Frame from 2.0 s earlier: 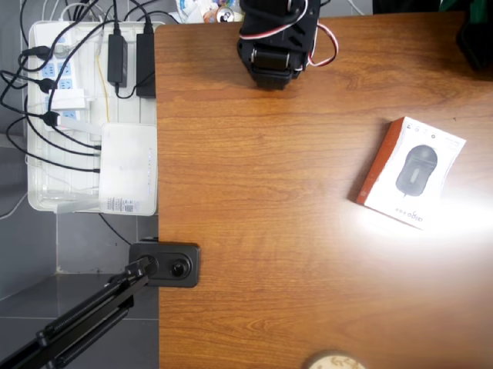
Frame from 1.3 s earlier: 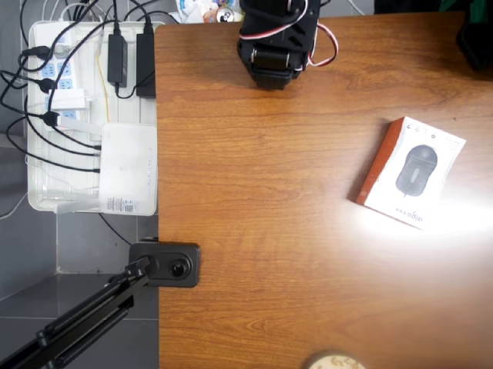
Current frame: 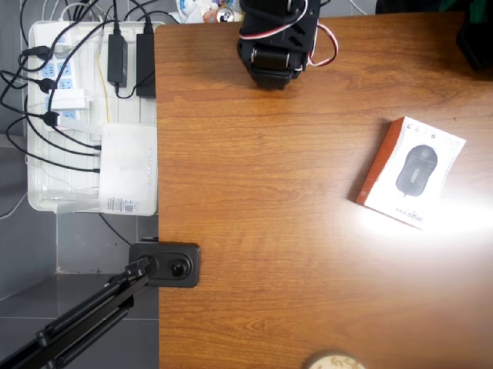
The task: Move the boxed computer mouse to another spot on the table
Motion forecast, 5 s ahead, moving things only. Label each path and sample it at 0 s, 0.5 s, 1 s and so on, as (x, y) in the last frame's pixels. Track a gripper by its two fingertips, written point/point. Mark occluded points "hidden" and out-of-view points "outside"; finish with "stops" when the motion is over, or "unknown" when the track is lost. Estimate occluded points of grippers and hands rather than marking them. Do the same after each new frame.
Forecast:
black robot gripper: outside outside outside outside (416, 145)/(428, 148) (405, 133)/(435, 142) (394, 121)/(442, 137) (381, 115)/(450, 145) (377, 117)/(456, 156) (375, 130)/(453, 164) (368, 133)/(448, 164)

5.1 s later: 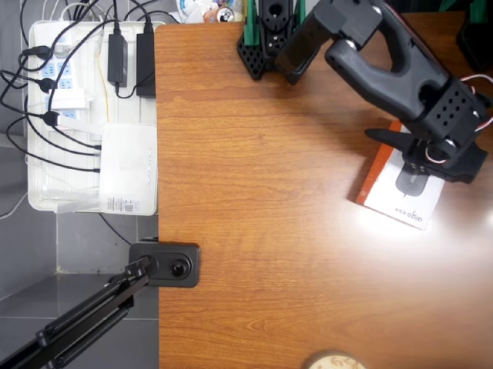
boxed computer mouse: (411, 172) (404, 179) (368, 195) (319, 201) (268, 205) (258, 195) (259, 182) (260, 169) stops
black robot gripper: (366, 133)/(447, 164) (382, 144)/(443, 177) (363, 149)/(409, 193) (325, 159)/(352, 209) (284, 171)/(292, 225) (268, 216)/(272, 257) (257, 269)/(262, 293) (247, 323)/(251, 329) (194, 275)/(198, 280) outside outside

